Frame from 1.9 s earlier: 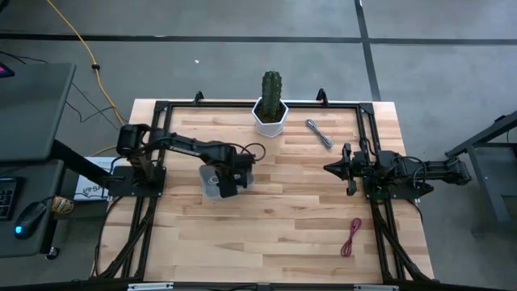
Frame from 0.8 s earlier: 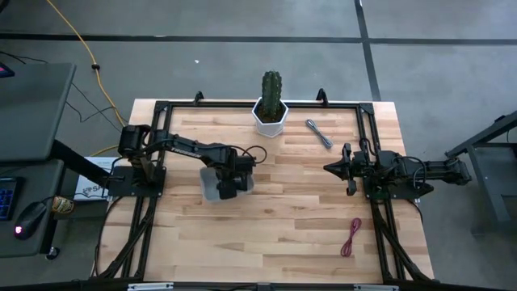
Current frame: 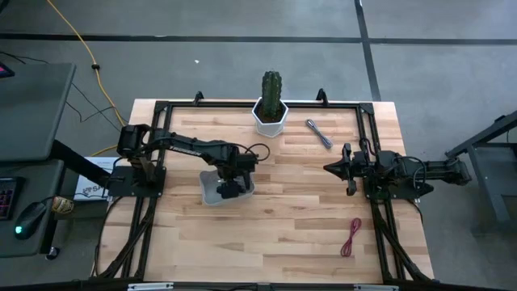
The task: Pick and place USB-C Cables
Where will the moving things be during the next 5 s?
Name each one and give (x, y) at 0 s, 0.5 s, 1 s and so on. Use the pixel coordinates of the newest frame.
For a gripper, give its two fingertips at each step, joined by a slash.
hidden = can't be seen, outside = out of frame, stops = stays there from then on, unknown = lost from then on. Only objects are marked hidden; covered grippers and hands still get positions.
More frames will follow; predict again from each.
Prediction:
robot's left gripper: (229, 174)/(230, 185) (243, 157)/(244, 170) (242, 118)/(244, 133) (210, 111)/(206, 129) (209, 109)/(207, 127) (206, 94)/(207, 111) stops
robot's right gripper: (323, 167)/(323, 167) (323, 167)/(323, 167) (323, 167)/(323, 167) (323, 167)/(323, 167) (323, 167)/(323, 167) (323, 167)/(323, 167) (325, 165)/(325, 165) (327, 159)/(327, 159) (324, 163)/(324, 163) (324, 164)/(324, 163) (324, 164)/(324, 157)

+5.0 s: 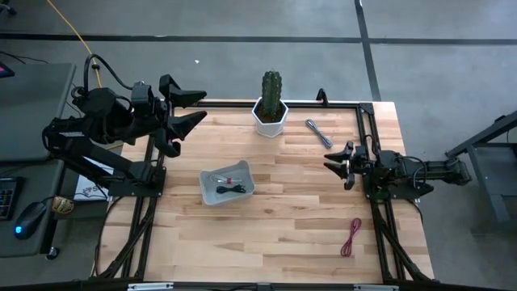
robot's right gripper: (324, 164)/(324, 157) (324, 167)/(324, 155) (329, 162)/(329, 150) (346, 134)/(348, 118) (335, 123)/(339, 106) (317, 118)/(325, 107) (314, 125)/(326, 119) (315, 132)/(326, 127) (314, 137)/(325, 133) stops

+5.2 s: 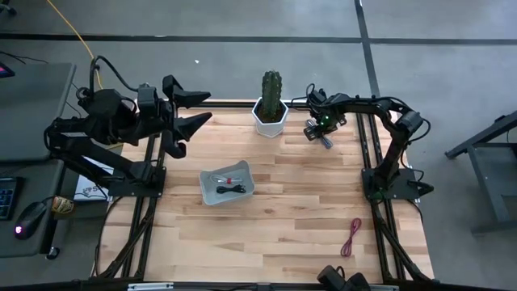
grey coiled cable: (319, 134) (320, 133) (321, 133) (326, 120) (332, 106) (334, 96) (325, 105) (319, 122) (318, 131) (318, 139) (318, 141)
robot's left gripper: (210, 95)/(212, 113) (208, 94)/(209, 112) (207, 95)/(209, 113) (208, 96)/(210, 114) (209, 97)/(210, 114) (209, 97)/(210, 114) (209, 97)/(210, 114) (209, 97)/(211, 115) (208, 96)/(211, 116) (208, 96)/(211, 116) (211, 108)/(212, 127)
robot's right gripper: (317, 138)/(323, 135) (320, 136)/(321, 136) (320, 136)/(321, 136) (321, 134)/(321, 134) (325, 113)/(326, 112) (335, 101)/(336, 101) (323, 106)/(323, 106) (317, 125)/(317, 125) (317, 140)/(317, 139) (318, 145)/(317, 144) (318, 144)/(318, 144)

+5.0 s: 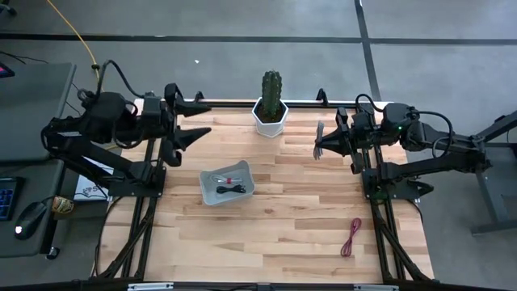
grey coiled cable: (318, 141) (318, 140) (318, 139) (311, 143) (296, 148) (253, 162) (231, 171) (231, 176) (232, 178) (233, 180) (238, 184)
robot's left gripper: (211, 108)/(212, 127) (210, 126)/(210, 134) (206, 134)/(206, 134) stops
robot's right gripper: (318, 144)/(318, 144) (318, 144)/(318, 143) (318, 143)/(317, 143) (315, 146)/(315, 146) (299, 148)/(298, 148) (253, 167)/(253, 167) (233, 176)/(233, 176) (234, 185)/(234, 185) (237, 187)/(237, 187) stops

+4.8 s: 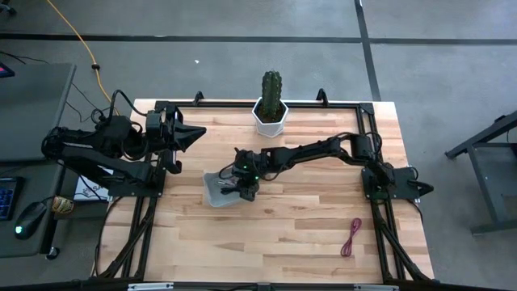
grey plastic bin: (230, 185) (240, 190) (244, 191) stops
black coiled cable: (234, 190) (244, 194) (248, 195) stops
white cable with red tie: (229, 182) (237, 189) (241, 191) stops
grey coiled cable: (233, 181) (243, 186) (248, 189) stops
robot's right gripper: (237, 188)/(238, 186) (237, 192)/(239, 181) (237, 193)/(239, 180) (243, 191)/(244, 178) (258, 155)/(257, 139) (308, 129)/(307, 111) (321, 130)/(318, 112) (331, 128)/(328, 113) (331, 130)/(328, 116) stops

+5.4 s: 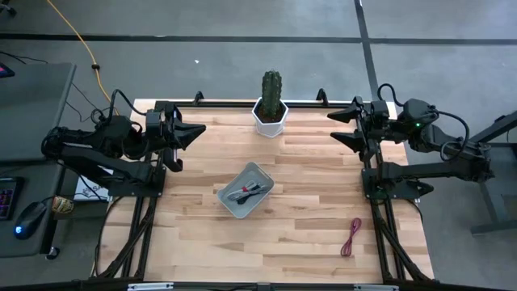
robot's right gripper: (332, 133)/(329, 116) (332, 161)/(327, 156) (353, 201)/(364, 201) (358, 226)/(374, 222) (350, 236)/(366, 233) (342, 236)/(357, 236) (343, 236)/(359, 235) (342, 237)/(358, 237) (344, 236)/(355, 236) (348, 236)/(353, 236) (350, 236)/(351, 236)

